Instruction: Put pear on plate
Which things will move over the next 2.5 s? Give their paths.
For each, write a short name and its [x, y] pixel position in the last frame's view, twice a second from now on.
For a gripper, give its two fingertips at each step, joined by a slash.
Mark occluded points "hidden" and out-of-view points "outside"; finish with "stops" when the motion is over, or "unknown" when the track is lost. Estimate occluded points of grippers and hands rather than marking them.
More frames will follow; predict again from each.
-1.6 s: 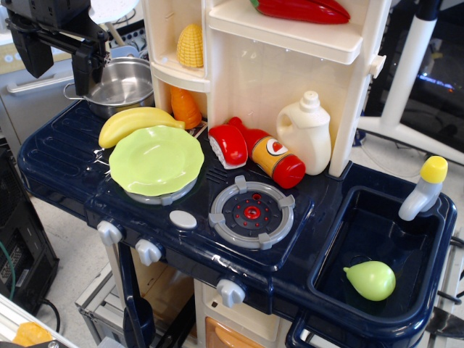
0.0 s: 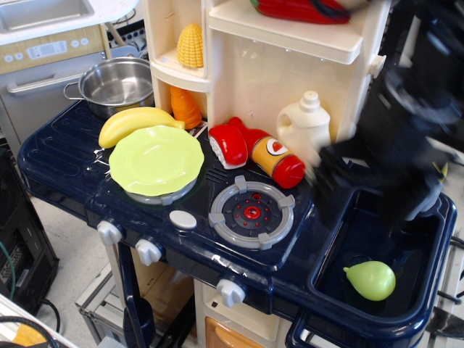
light green toy pear: [371, 280] [371, 280] [371, 280] [366, 267] [326, 212] [228, 158]
black robot gripper: [326, 221]/[392, 225] [335, 254]/[397, 251] [344, 287]/[401, 278] [346, 289]/[393, 278] [302, 225]/[357, 217] [203, 173]/[255, 173]

